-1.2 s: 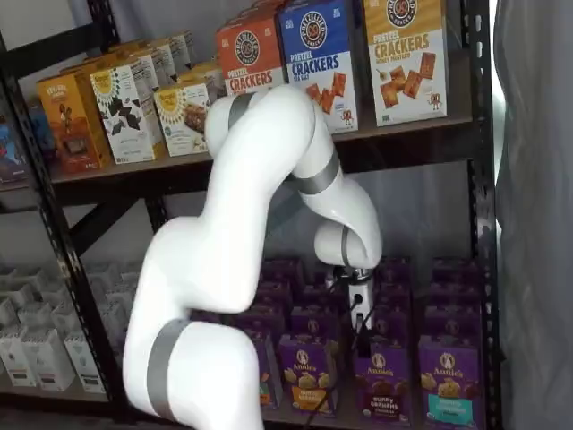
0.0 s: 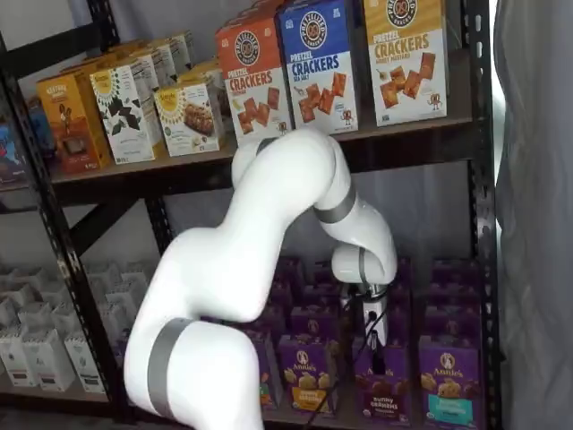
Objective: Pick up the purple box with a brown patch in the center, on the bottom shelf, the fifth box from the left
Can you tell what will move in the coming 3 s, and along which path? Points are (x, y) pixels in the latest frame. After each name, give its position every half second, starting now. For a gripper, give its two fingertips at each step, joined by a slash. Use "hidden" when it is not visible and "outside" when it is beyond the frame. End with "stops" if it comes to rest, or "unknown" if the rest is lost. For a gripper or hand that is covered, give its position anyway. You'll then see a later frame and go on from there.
purple Annie's chocolate Bunny Grahams box: (382, 382) (382, 382) (382, 382) (382, 382) (379, 383) (370, 388) (364, 391)
gripper: (379, 368)/(382, 341) (377, 372)/(380, 348) (377, 369)/(379, 351) (376, 367)/(378, 354) (376, 368)/(377, 357) (370, 369)/(371, 358) (355, 375)/(357, 363)

